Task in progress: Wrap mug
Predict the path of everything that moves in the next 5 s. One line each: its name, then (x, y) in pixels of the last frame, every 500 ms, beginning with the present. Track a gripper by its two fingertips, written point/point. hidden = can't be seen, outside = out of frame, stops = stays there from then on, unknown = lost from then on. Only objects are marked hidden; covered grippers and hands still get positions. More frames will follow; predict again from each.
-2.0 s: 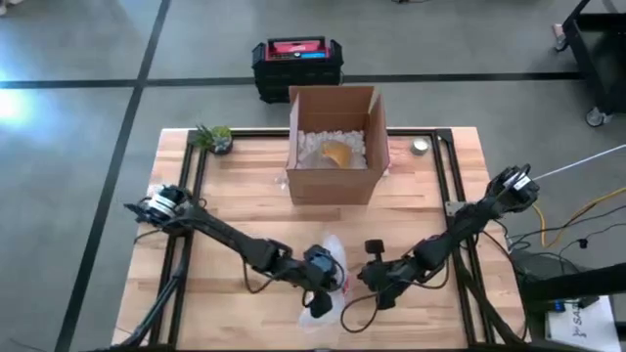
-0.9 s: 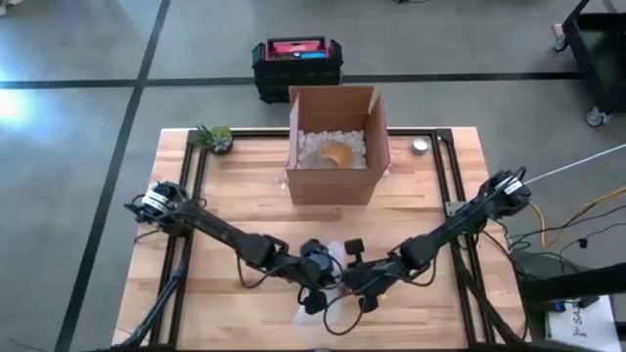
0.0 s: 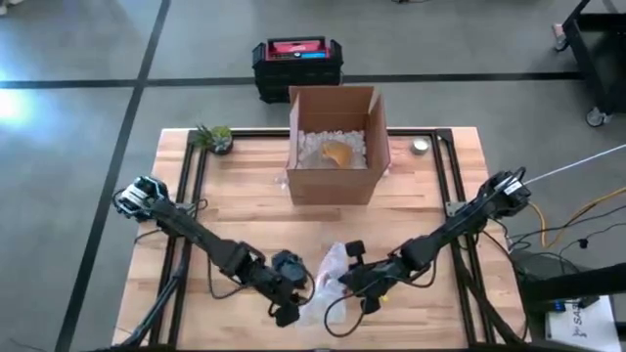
left gripper: (307, 296)/(304, 302) (335, 275)/(334, 285) (334, 283)/(333, 287) (328, 296)/(326, 301) (334, 294)/(333, 298) (336, 292)/(335, 295) (336, 291)/(335, 295) (334, 286)/(332, 294) (338, 290)/(337, 294) (335, 291)/(334, 295) (329, 289)/(327, 295)
right gripper: (337, 278)/(338, 282) (337, 280)/(338, 284) (337, 285)/(338, 288) (330, 285)/(332, 290) (329, 286)/(331, 291) (328, 272)/(330, 278) (331, 286)/(333, 291) (330, 287)/(332, 291) (336, 281)/(338, 286) (334, 292)/(336, 296) (328, 290)/(330, 294)

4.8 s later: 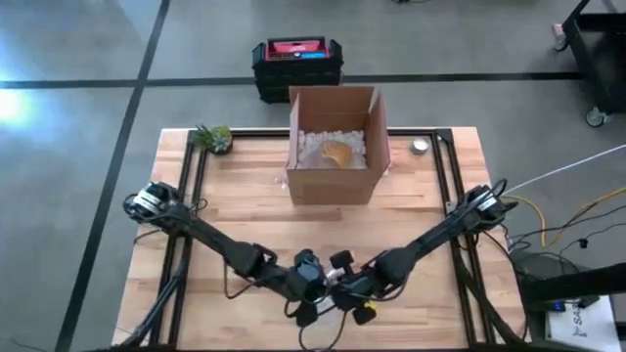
bubble wrap sheet: (333, 295) (333, 295) (334, 294) (336, 292) (338, 292) (339, 292) (340, 293) (341, 293) stops
right gripper: (328, 290)/(330, 294) (328, 290)/(330, 294) (330, 289)/(332, 293) (331, 287)/(333, 291) (331, 285)/(333, 289) (332, 285)/(334, 288) (332, 285)/(334, 288) (332, 285)/(334, 288) (335, 281)/(337, 286) (345, 269)/(347, 274) (342, 272)/(344, 277)

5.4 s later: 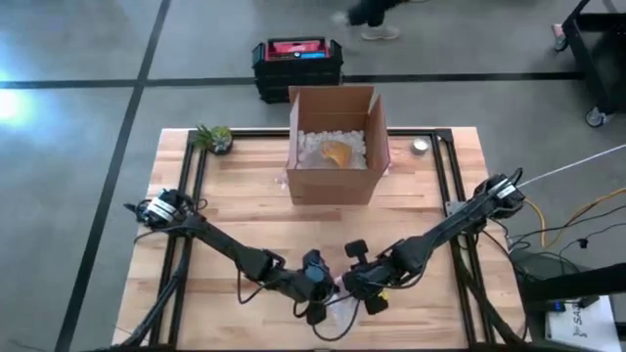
red mug: (347, 289) (352, 288) (355, 288) (359, 289) stops
bubble wrap sheet: (346, 295) (353, 294) (358, 293) (362, 293) (361, 289) (357, 286) (356, 286) (356, 286) (354, 284) (357, 287) (361, 291)
left gripper: (339, 287)/(338, 291) (341, 288)/(340, 292) (344, 289)/(343, 293) (349, 289)/(348, 293) (352, 289)/(351, 293) (352, 289)/(351, 293) (351, 290)/(350, 294) (347, 285)/(346, 289) (344, 274)/(344, 280) (350, 271)/(349, 277) (356, 276)/(355, 281)
right gripper: (341, 276)/(343, 281) (341, 276)/(343, 281) (342, 276)/(344, 281) (345, 275)/(347, 281) (349, 283)/(351, 289) (346, 286)/(348, 291) (354, 287)/(356, 292) stops

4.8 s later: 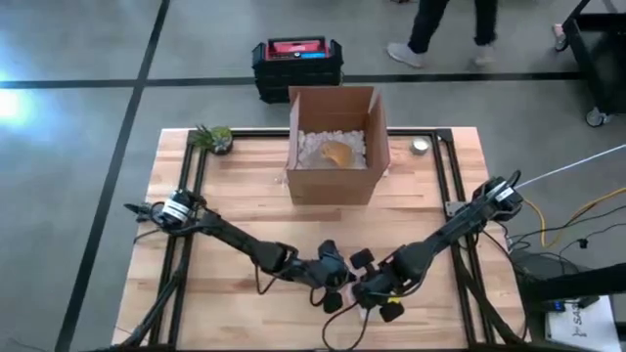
red mug: (360, 289) (361, 292) (362, 293) (362, 294) (362, 296) (364, 306) (360, 306) stops
bubble wrap sheet: (360, 290) (363, 292) (364, 293) (363, 294) (362, 295) (363, 303) stops
left gripper: (356, 276)/(355, 281) (355, 277)/(354, 281) (355, 280)/(354, 284) (354, 283)/(353, 287) (353, 286)/(352, 289) (355, 285)/(354, 288) (355, 284)/(354, 287) (356, 287)/(355, 291) (357, 290)/(356, 295) (359, 291)/(357, 296) (361, 286)/(359, 292)
right gripper: (351, 287)/(353, 291) (354, 281)/(356, 286) (353, 281)/(355, 286) (349, 284)/(351, 289) (347, 286)/(349, 291) (359, 286)/(361, 290) (369, 301)/(371, 306) (365, 303)/(367, 308) (361, 304)/(363, 310) (359, 303)/(361, 309) (361, 298)/(363, 303)

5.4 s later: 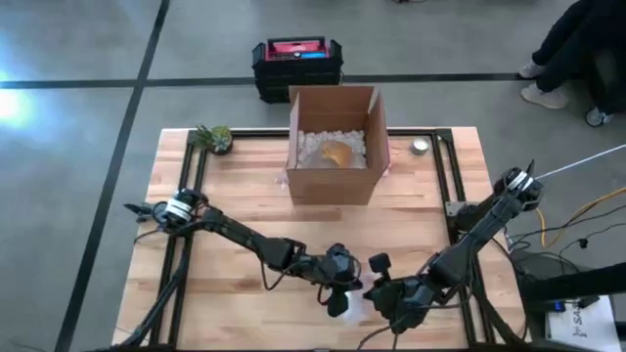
left gripper: (363, 283)/(361, 288) (351, 287)/(349, 293) (340, 292)/(338, 297) (346, 294)/(345, 298) (354, 295)/(353, 299) stops
right gripper: (362, 294)/(364, 298) (356, 292)/(358, 296) (349, 290)/(351, 294) (348, 289)/(350, 293) (354, 289)/(356, 293) (358, 288)/(360, 293) (351, 287)/(353, 292) (355, 281)/(357, 286) (350, 286)/(352, 291) (360, 286)/(362, 290) (349, 290)/(351, 295)

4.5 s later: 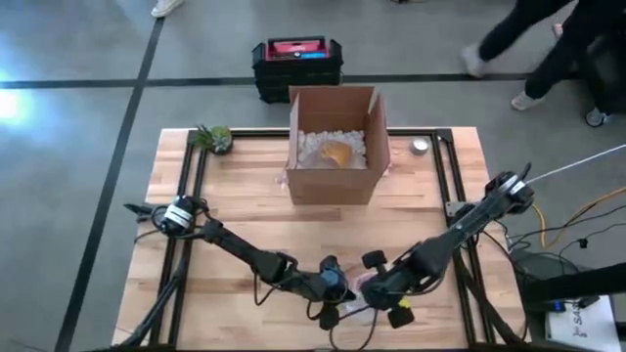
red mug: (361, 293) (360, 293) (361, 293) (364, 293) (368, 292) (369, 292) (364, 286) (353, 187) (334, 120) (328, 140) (327, 146)
bubble wrap sheet: (360, 296) (358, 295) (359, 295) (362, 294) (367, 292) (368, 292) (363, 286) (355, 185) (334, 117) (328, 137) (326, 143)
left gripper: (356, 295)/(355, 299) (355, 295)/(354, 299) (356, 295)/(355, 299) (357, 295)/(356, 299) (357, 295)/(356, 299) (357, 295)/(356, 299) (335, 285)/(333, 290) (301, 230)/(300, 236) (297, 210)/(296, 215) (290, 213)/(290, 217) (290, 213)/(290, 217)
right gripper: (360, 286)/(362, 290) (349, 290)/(351, 295) (351, 289)/(353, 294) (358, 283)/(360, 290) (370, 283)/(371, 296) (367, 281)/(369, 302) (363, 274)/(371, 297) (367, 176)/(370, 202) (341, 107)/(337, 136) (333, 126)/(331, 149) (331, 128)/(335, 156)

